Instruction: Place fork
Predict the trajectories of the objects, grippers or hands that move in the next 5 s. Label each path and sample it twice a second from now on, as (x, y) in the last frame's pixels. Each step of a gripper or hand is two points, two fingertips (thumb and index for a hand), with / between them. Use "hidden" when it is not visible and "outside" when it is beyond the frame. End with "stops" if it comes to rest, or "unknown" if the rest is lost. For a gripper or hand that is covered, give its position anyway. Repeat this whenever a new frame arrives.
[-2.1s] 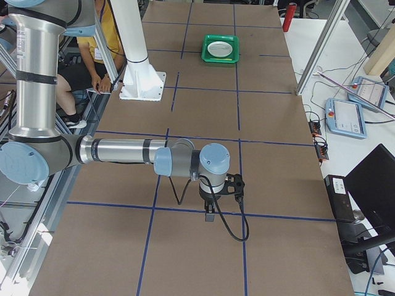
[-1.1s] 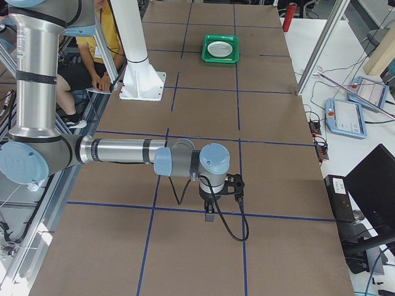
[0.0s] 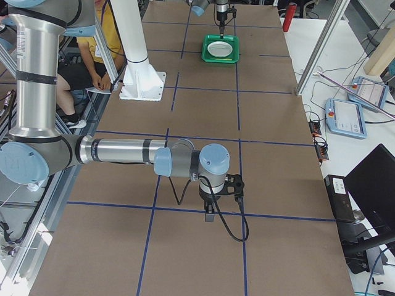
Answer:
pale green plastic fork: (220, 48) (220, 48) (220, 48) (220, 48) (220, 48) (220, 48) (220, 48) (220, 48) (219, 44) (220, 40) (222, 37)
robot's left gripper: (222, 37)/(221, 42) (222, 43)/(222, 49) (221, 45)/(221, 50) (221, 46)/(221, 50) (221, 47)/(220, 51) (220, 48)/(220, 51) (220, 49)/(220, 51) (219, 49)/(219, 50) (218, 46)/(218, 47) (221, 41)/(220, 42) (222, 38)/(222, 39)

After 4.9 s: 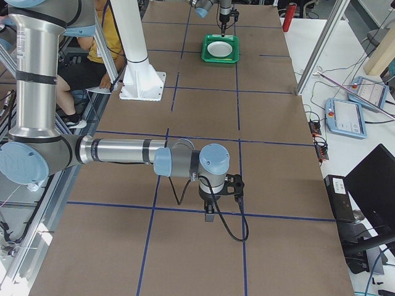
hand on the left: outside outside outside outside outside outside outside (91, 72)/(87, 75) (92, 77)/(89, 81) (92, 82)/(90, 86) (93, 86)/(91, 90)
robot's left gripper: (222, 38)/(222, 39) (222, 40)/(222, 41) (223, 41)/(223, 42) (223, 41)/(223, 42) (223, 40)/(223, 43) (224, 35)/(224, 38) (227, 17)/(225, 22) (226, 2)/(224, 7) outside/(223, 0) outside outside

